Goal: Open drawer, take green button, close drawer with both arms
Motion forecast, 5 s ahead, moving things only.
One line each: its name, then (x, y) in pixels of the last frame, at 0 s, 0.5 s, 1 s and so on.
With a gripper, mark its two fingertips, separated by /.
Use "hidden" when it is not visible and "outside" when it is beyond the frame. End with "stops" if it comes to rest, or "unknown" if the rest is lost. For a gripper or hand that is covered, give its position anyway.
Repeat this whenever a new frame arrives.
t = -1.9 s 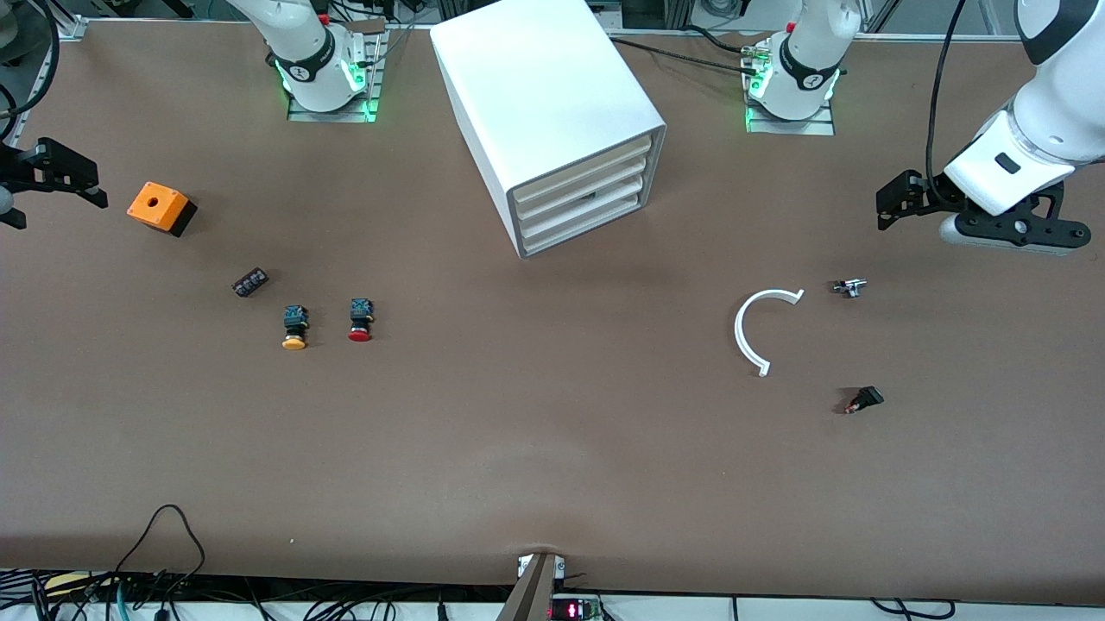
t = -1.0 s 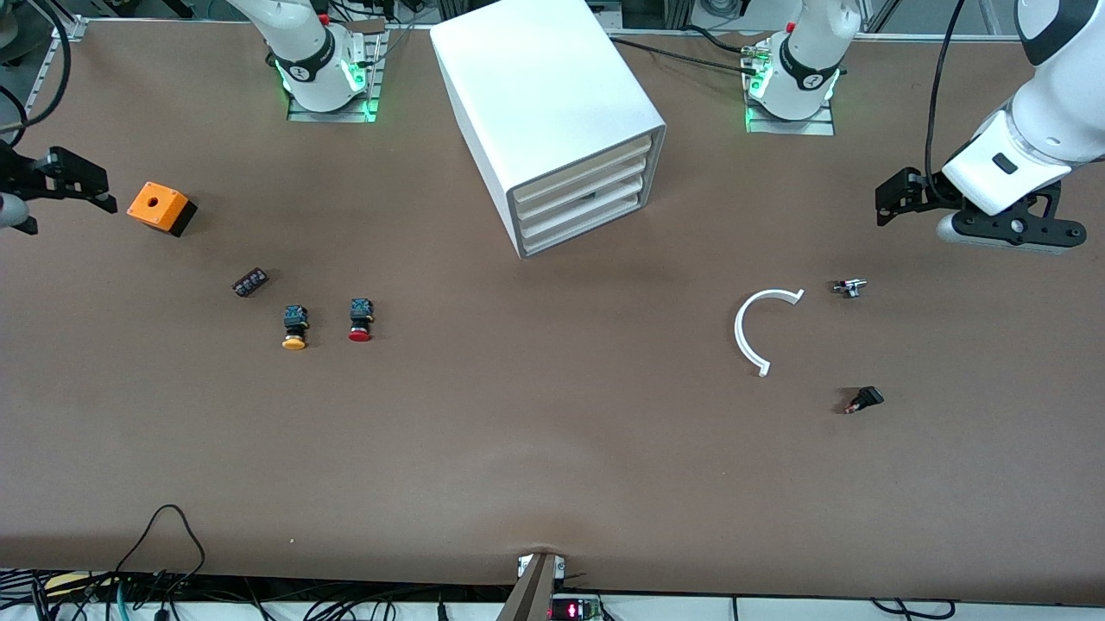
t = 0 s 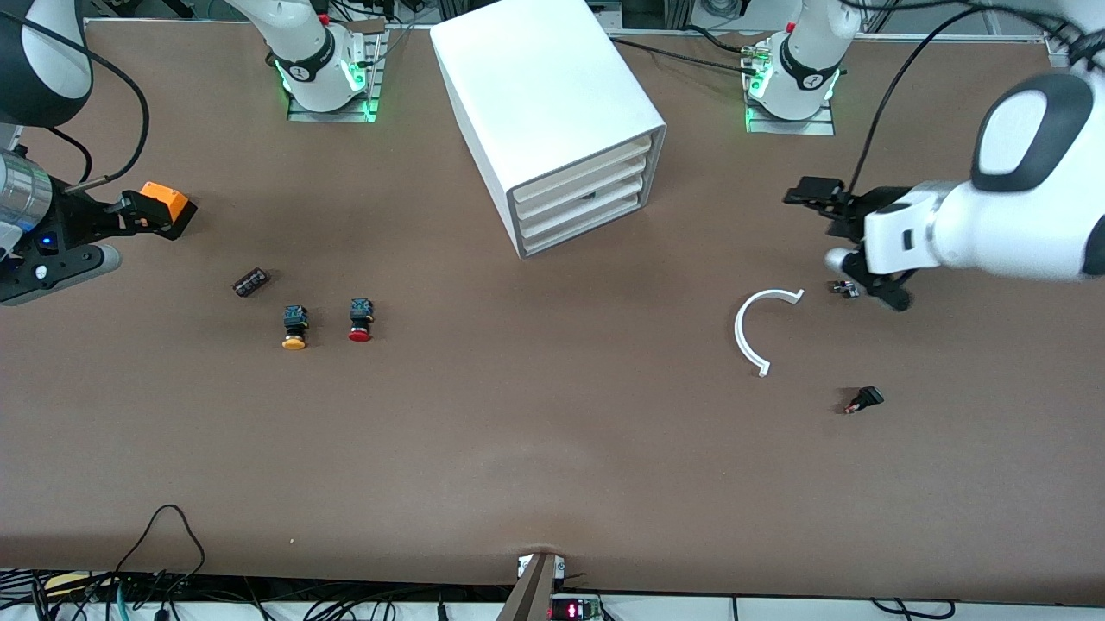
white drawer: (566, 190) (566, 190) (566, 190) (566, 190) (566, 190) (566, 190) (566, 190) (572, 198) (584, 219) (596, 241) (597, 243)
green push button: hidden hidden hidden hidden hidden hidden hidden (585, 209) (596, 232) (610, 258) (611, 260)
robot's left gripper: (789, 196)/(829, 226) (728, 203)/(745, 236) (679, 222)/(687, 255) (647, 208)/(644, 237) (619, 199)/(616, 220) (609, 182)/(606, 201) (607, 189)/(606, 193) (611, 202)/(611, 205) (625, 236)/(624, 239) (639, 261)/(639, 265) (643, 260)/(643, 280)
robot's right gripper: (105, 257)/(169, 234) (105, 250)/(168, 228) (128, 270)/(189, 244) (140, 279)/(198, 249) (169, 332)/(223, 297) (225, 360)/(271, 318) (264, 362)/(305, 316) (284, 361)/(323, 314) (290, 362)/(327, 314) (352, 369)/(384, 318) (424, 365)/(448, 312)

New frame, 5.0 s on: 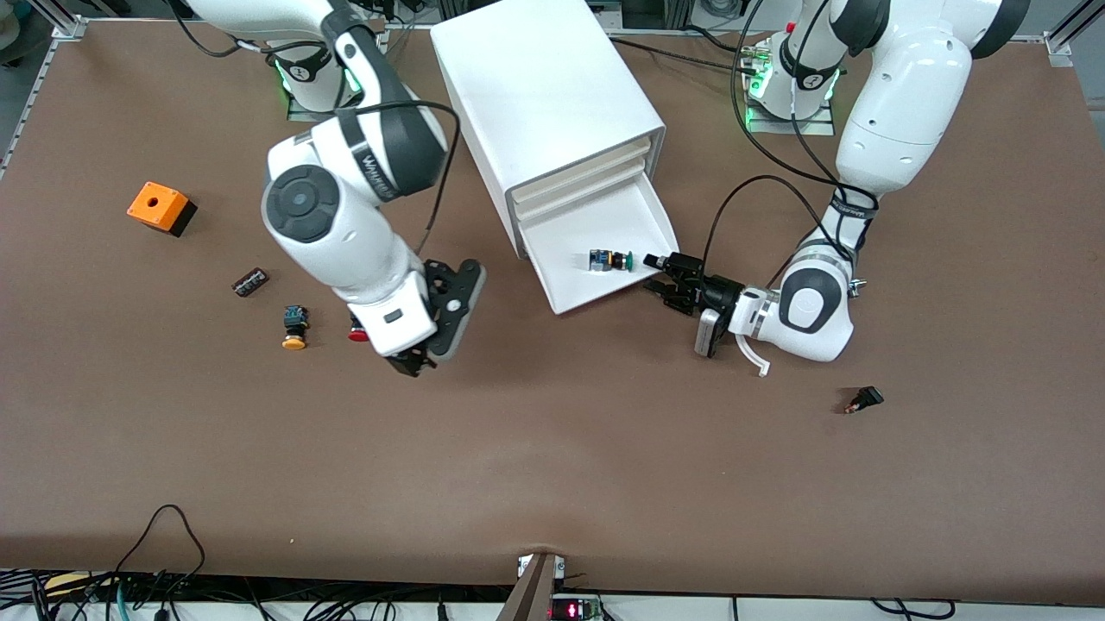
robot's left gripper: (645, 261)/(644, 282) (684, 265)/(691, 298) (716, 246)/(744, 276) (776, 248)/(823, 275) (845, 257)/(910, 279) (862, 287)/(932, 307) (892, 261)/(962, 276) (883, 216)/(953, 220) (876, 218)/(945, 221) stops
robot's right gripper: (429, 365)/(453, 311) (473, 367)/(491, 315) (519, 342)/(529, 291) (552, 319)/(556, 271) (580, 293)/(583, 247) (587, 285)/(593, 240) (592, 280)/(599, 236) stops

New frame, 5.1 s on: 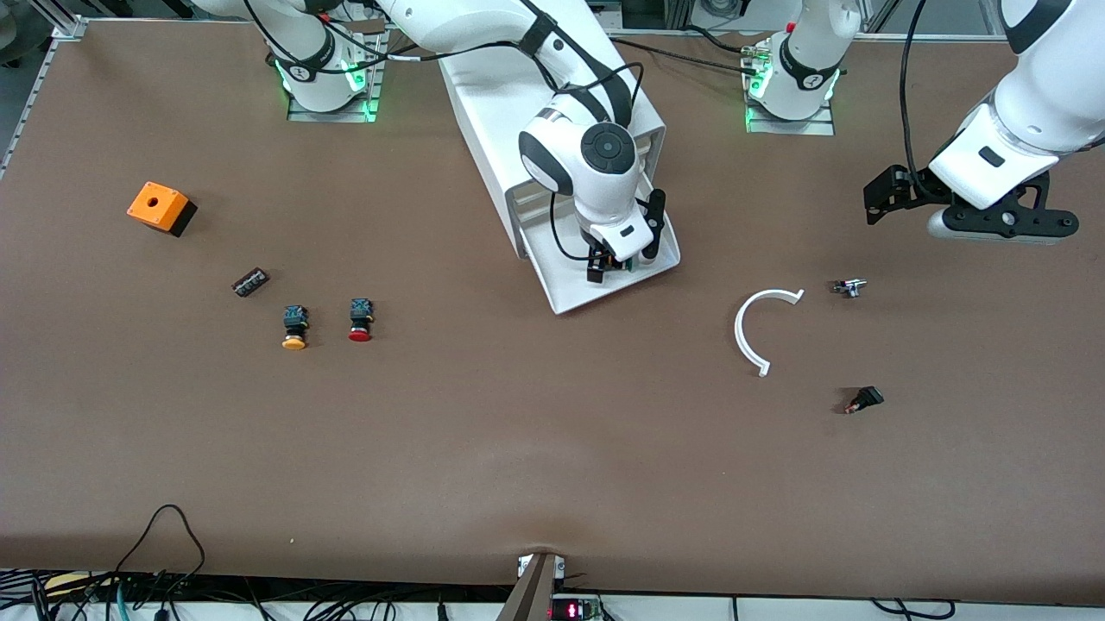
green push button: (611, 260) (611, 260) (611, 260) (612, 260) (614, 260) (605, 262) (594, 264) (561, 276) (500, 301) (439, 325) (412, 327)
robot's right gripper: (595, 277)/(602, 240) (596, 273)/(601, 245) (598, 271)/(601, 250) (599, 268)/(601, 253) (601, 269)/(603, 254) (605, 268)/(607, 253) (597, 260)/(601, 243) (543, 289)/(552, 273) (464, 327)/(479, 312) (412, 334)/(428, 322) (390, 318)/(407, 309)

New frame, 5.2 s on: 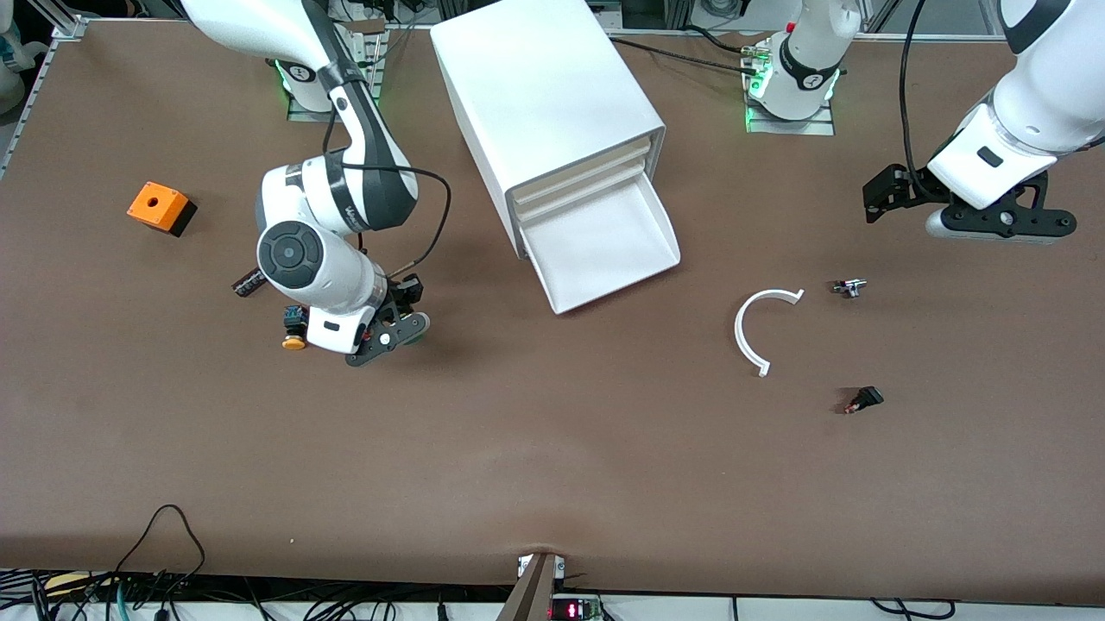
green push button: (409, 323) (407, 323) (357, 339) (316, 354) (312, 361) (318, 366) (324, 372) stops
robot's left gripper: (870, 217)/(938, 221) (870, 217)/(938, 221) (870, 217)/(938, 220) (870, 216)/(938, 218) (870, 216)/(938, 218) (870, 216)/(938, 218) (868, 216)/(936, 219) (835, 261)/(897, 257) (744, 320)/(796, 308) (652, 335)/(699, 323) (622, 323)/(664, 309)
robot's right gripper: (389, 318)/(405, 309) (392, 319)/(407, 311) (342, 334)/(359, 329) (293, 346)/(310, 343) (309, 362)/(325, 358) (313, 368)/(330, 365) (305, 374)/(347, 365) (272, 355)/(323, 342) (178, 326)/(238, 312) (78, 282)/(146, 267) (26, 254)/(101, 237)

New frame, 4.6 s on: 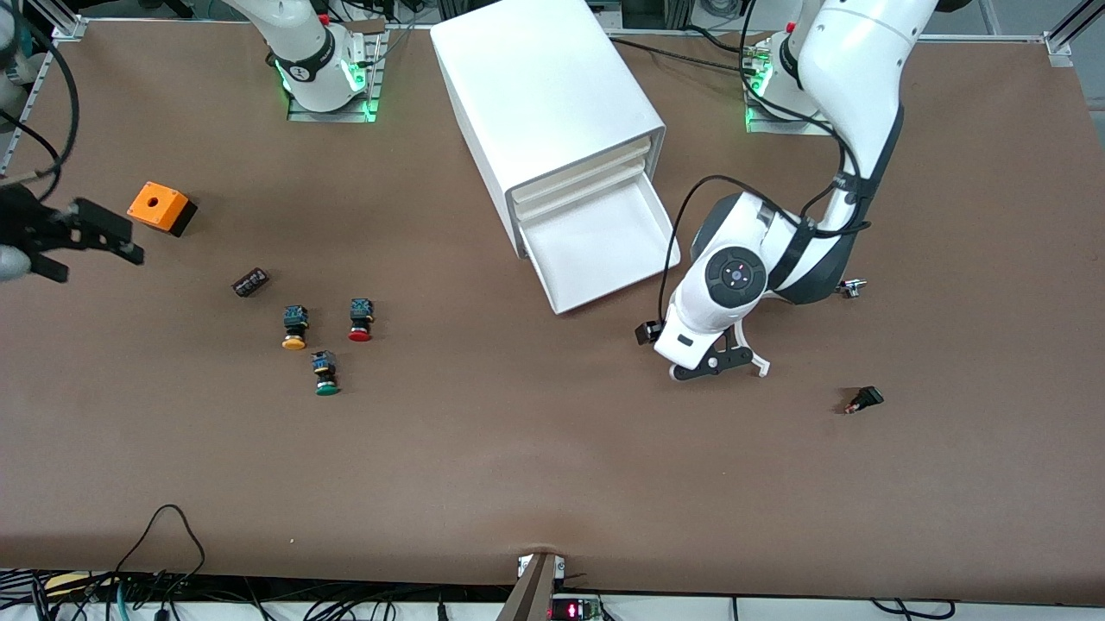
white drawer: (597, 243) (597, 243) (592, 234) (581, 215) (572, 200) (567, 191) stops
robot's left gripper: (651, 337)/(697, 324) (619, 320)/(661, 306) (605, 296)/(646, 283) (598, 259)/(640, 245) (588, 241)/(629, 228) (580, 224)/(620, 212) (577, 221)/(617, 208) (579, 220)/(620, 207) (635, 252)/(685, 242) (755, 289)/(814, 294) (870, 281)/(941, 290)
robot's right gripper: (71, 276)/(140, 261) (23, 254)/(99, 237) (27, 218)/(100, 202) (20, 212)/(94, 197) (4, 206)/(81, 190) (27, 224)/(101, 205) stops

